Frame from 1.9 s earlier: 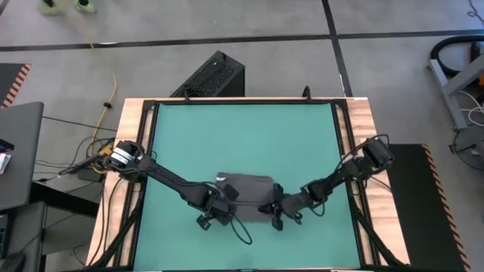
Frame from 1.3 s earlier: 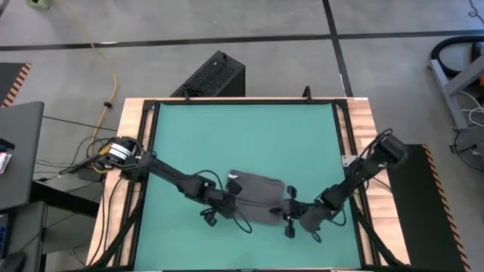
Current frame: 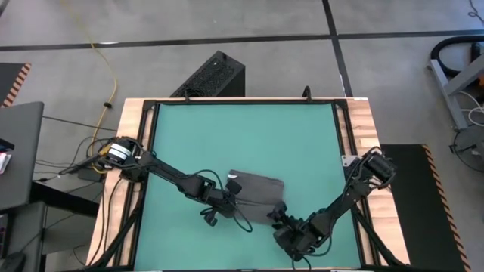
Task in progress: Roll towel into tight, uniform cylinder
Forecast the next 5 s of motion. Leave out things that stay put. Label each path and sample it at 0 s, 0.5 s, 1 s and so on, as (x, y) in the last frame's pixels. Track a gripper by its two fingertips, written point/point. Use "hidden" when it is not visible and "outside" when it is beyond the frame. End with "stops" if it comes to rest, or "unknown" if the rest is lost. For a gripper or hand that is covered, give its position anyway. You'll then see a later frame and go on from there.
gray towel: (254, 197) (252, 195) (256, 205) (259, 203) (262, 202) (266, 200) (274, 199) (280, 190) (279, 189) stops
robot's left gripper: (230, 207)/(230, 207) (229, 211)/(229, 211) (230, 223)/(230, 223) (230, 226)/(230, 226) (243, 208)/(243, 208) (246, 210)/(246, 210) (244, 216)/(244, 216) (247, 213)/(247, 213) (264, 201)/(264, 201) (265, 202)/(265, 202) (266, 196)/(266, 196)
robot's right gripper: (273, 224)/(268, 214) (273, 215)/(272, 213) (277, 212)/(277, 210) (277, 211)/(278, 209) (278, 213)/(279, 211) (285, 207)/(286, 205) (296, 204)/(297, 203) (300, 196)/(302, 195) (298, 195)/(299, 193) (296, 193)/(297, 192) (294, 193)/(295, 192)

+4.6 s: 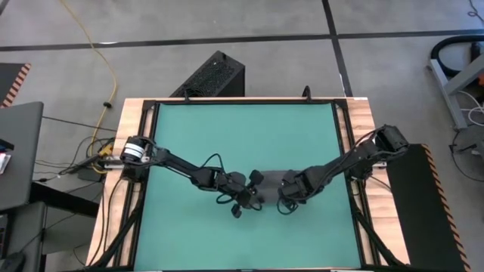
gray towel: (277, 188) (276, 187) (275, 184) (275, 181) (274, 186) (267, 196) (261, 202) stops
robot's left gripper: (265, 202)/(265, 202) (266, 196)/(266, 196) (263, 188)/(263, 188) (259, 187)/(259, 187) (253, 192)/(253, 192) (239, 209)/(239, 209) stops
robot's right gripper: (296, 193)/(297, 191) (294, 194)/(295, 192) (292, 192)/(295, 187) (294, 174)/(296, 169) (289, 175)/(291, 170) (285, 188)/(286, 185) (290, 223)/(289, 219) (286, 230)/(279, 221) (287, 221)/(282, 211) (292, 216)/(286, 206) (286, 217)/(281, 207)

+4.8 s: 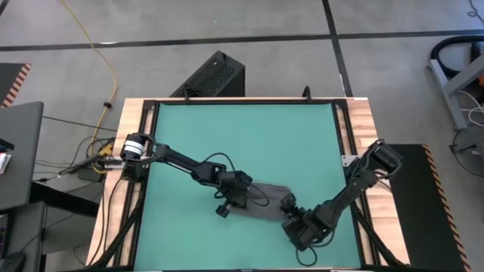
robot's left gripper: (242, 206)/(242, 206) (241, 207)/(241, 207) (237, 215)/(237, 215) (237, 217)/(237, 217) (241, 205)/(241, 205) (246, 216)/(246, 216) (249, 214)/(249, 214) (253, 201)/(253, 201) (255, 196)/(255, 196) (255, 195)/(255, 195) (255, 192)/(255, 192)
robot's right gripper: (286, 218)/(281, 208) (282, 211)/(281, 209) (285, 216)/(285, 214) (288, 209)/(289, 207) (290, 213)/(291, 211) (288, 215)/(289, 213) (286, 217)/(287, 215) (285, 217)/(286, 215) (284, 218)/(285, 216) (294, 215)/(296, 210) (282, 210)/(283, 205)

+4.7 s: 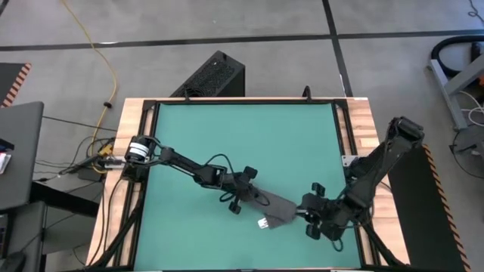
gray towel: (268, 206) (268, 203) (268, 202) (267, 201) (262, 199) (255, 201) (250, 202) stops
robot's left gripper: (255, 194)/(255, 194) (255, 192)/(255, 192) (253, 193)/(253, 193) (246, 196)/(246, 196) (243, 194)/(243, 194) (237, 198)/(237, 198) (231, 195)/(231, 195) (234, 195)/(234, 195) (225, 169)/(225, 169) (189, 148)/(189, 148) (181, 163)/(181, 163)
robot's right gripper: (295, 215)/(296, 210) (279, 204)/(279, 202) (282, 205)/(282, 204) (276, 198)/(277, 197) (272, 198)/(272, 197) (264, 201)/(264, 200) (261, 202)/(261, 201) (263, 198)/(263, 196) (295, 177)/(295, 175) (323, 154)/(322, 151) (323, 153)/(323, 151)

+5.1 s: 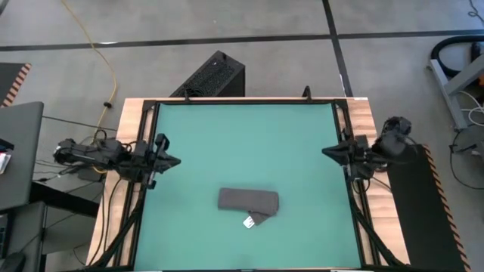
robot's right gripper: (322, 154)/(321, 152) (311, 164)/(311, 163) (309, 167)/(309, 165) stops

